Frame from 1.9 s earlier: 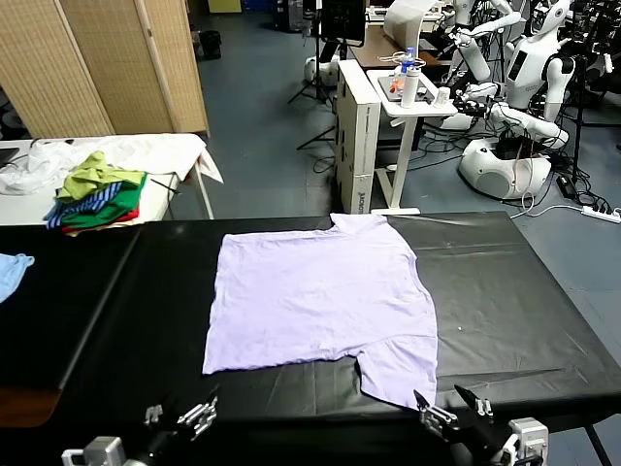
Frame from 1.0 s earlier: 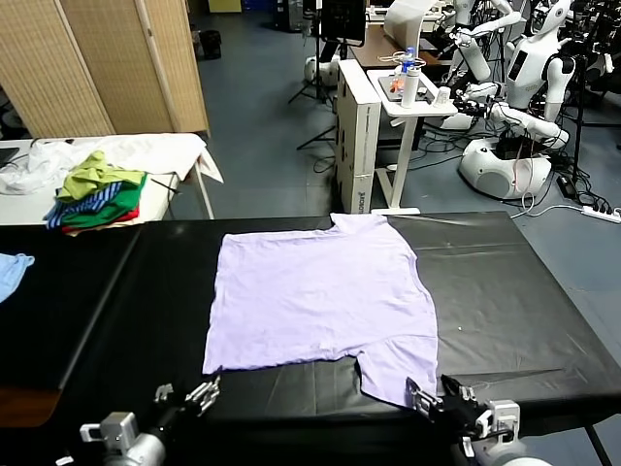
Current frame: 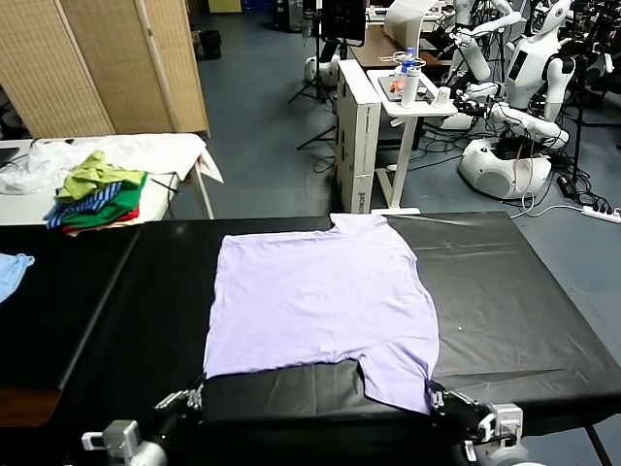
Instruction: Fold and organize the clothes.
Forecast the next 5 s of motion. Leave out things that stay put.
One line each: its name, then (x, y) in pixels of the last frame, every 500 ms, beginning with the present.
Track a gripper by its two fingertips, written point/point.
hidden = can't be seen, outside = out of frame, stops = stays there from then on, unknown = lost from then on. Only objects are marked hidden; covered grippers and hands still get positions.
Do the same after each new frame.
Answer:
lavender T-shirt: (328, 303) (324, 302) (320, 301) (315, 297) (313, 294) (312, 293) (312, 293) (312, 293) (312, 296) (309, 318) (302, 336)
robot's left gripper: (182, 383)/(186, 382) (167, 385)/(172, 385) (169, 343)/(173, 343) (172, 320)/(176, 320) (174, 317)/(177, 317) (164, 324)/(194, 324) (163, 342)/(202, 341) (173, 343)/(193, 343) (174, 356)/(178, 356) (158, 391)/(162, 391) (133, 409)/(160, 410)
robot's right gripper: (437, 379)/(433, 379) (424, 349)/(420, 349) (410, 300)/(406, 300) (398, 280)/(395, 280) (398, 281)/(394, 282) (431, 293)/(395, 298) (440, 315)/(409, 319) (422, 321)/(419, 321) (430, 343)/(426, 343) (425, 370)/(421, 371) (442, 365)/(402, 377)

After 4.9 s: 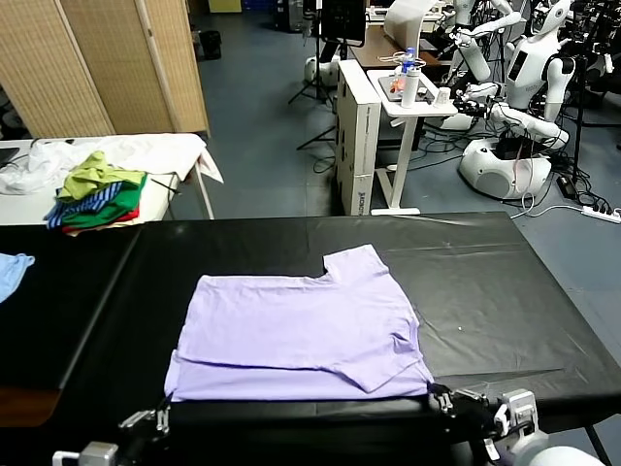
lavender T-shirt: (303, 335) (299, 340) (299, 341) (299, 341) (299, 341) (299, 341) (299, 340) (300, 344) (300, 351) (300, 358) (300, 362)
robot's left gripper: (142, 407)/(157, 408) (125, 385)/(171, 382) (148, 312)/(184, 305) (160, 284)/(193, 280) (164, 283)/(197, 280) (169, 285)/(194, 282) (180, 287)/(190, 286) (181, 282)/(184, 282) (170, 284)/(174, 284) (178, 308)/(181, 309) (170, 334)/(174, 335)
robot's right gripper: (439, 370)/(406, 380) (437, 298)/(399, 307) (412, 250)/(378, 256) (397, 245)/(365, 250) (386, 246)/(355, 252) (379, 251)/(355, 255) (367, 251)/(364, 251) (369, 241)/(366, 241) (378, 250)/(376, 251) (396, 282)/(393, 283) (404, 302)/(401, 303)

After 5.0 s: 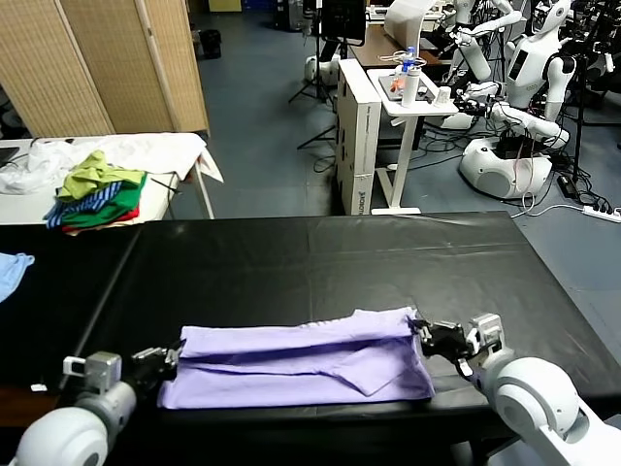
lavender T-shirt: (300, 362) (299, 366) (299, 366) (299, 366) (299, 365) (299, 364) (299, 362) (299, 361) (299, 361) (283, 359) (263, 357)
robot's left gripper: (170, 334)/(174, 335) (166, 362)/(170, 362) (137, 362)/(174, 366) (141, 337)/(181, 334) (143, 342)/(182, 339) (159, 339)/(162, 339) (144, 339)/(173, 337) (135, 362)/(176, 356) (148, 372)/(178, 363) (150, 360)/(156, 359) (80, 340)/(87, 339)
robot's right gripper: (404, 302)/(401, 303) (400, 322)/(397, 324) (422, 321)/(385, 335) (429, 297)/(393, 301) (408, 304)/(385, 305) (402, 303)/(398, 303) (429, 300)/(393, 303) (445, 299)/(408, 302) (447, 299)/(409, 302) (447, 299)/(409, 303) (442, 307)/(405, 310)

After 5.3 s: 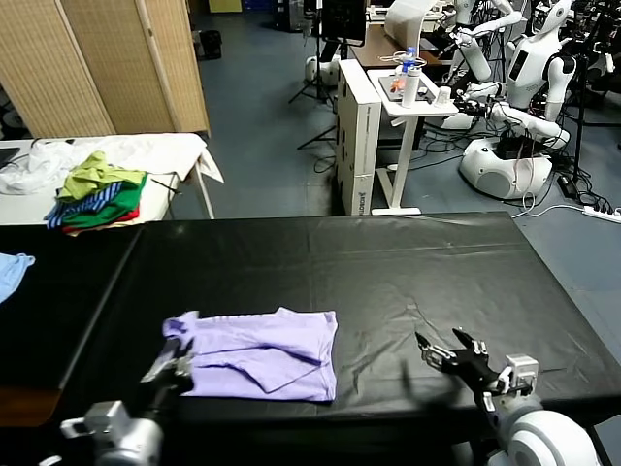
lavender T-shirt: (251, 355) (266, 354) (272, 354) (273, 355) (274, 356) (274, 356) (274, 356) (273, 356) (271, 355) (269, 354) (211, 345)
robot's left gripper: (139, 347)/(145, 346) (235, 326)/(240, 325) (272, 325)/(277, 325) (283, 330)/(288, 330) (281, 334)/(306, 331) (224, 313)/(264, 311) (175, 313)/(218, 313) (172, 330)/(212, 325) (185, 348)/(219, 338) (206, 342)/(209, 340) (157, 321)/(162, 320)
robot's right gripper: (448, 314)/(410, 317) (455, 329)/(416, 331) (455, 334)/(416, 336) (454, 336)/(415, 338) (436, 332)/(398, 338) (381, 314)/(344, 328) (345, 320)/(310, 339) (365, 299)/(329, 313) (403, 284)/(366, 294) (407, 284)/(369, 293) (414, 287)/(376, 295)

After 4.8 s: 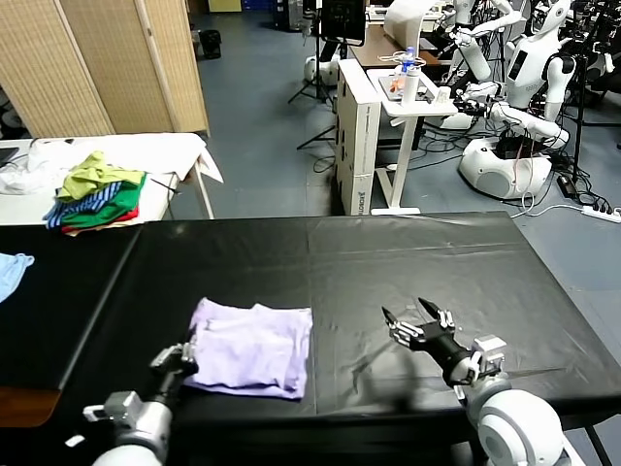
lavender T-shirt: (247, 349) (155, 338) (160, 336) (211, 335) (225, 342) (240, 348) (268, 346) (293, 342) stops
robot's left gripper: (185, 330)/(189, 329) (98, 305)/(103, 305) (130, 305)/(135, 304) (238, 313)/(241, 312) (256, 328)/(290, 324) (197, 307)/(240, 308) (176, 307)/(221, 308) (175, 314)/(218, 313) (167, 340)/(212, 339) (152, 370)/(199, 367) (148, 376)/(196, 374)
robot's right gripper: (415, 285)/(377, 293) (409, 290)/(372, 297) (408, 296)/(371, 304) (406, 303)/(368, 311) (377, 310)/(341, 320) (316, 335)/(282, 346) (305, 342)/(301, 343) (358, 323)/(342, 329) (408, 300)/(370, 311) (447, 318)/(403, 328) (459, 359)/(414, 368)

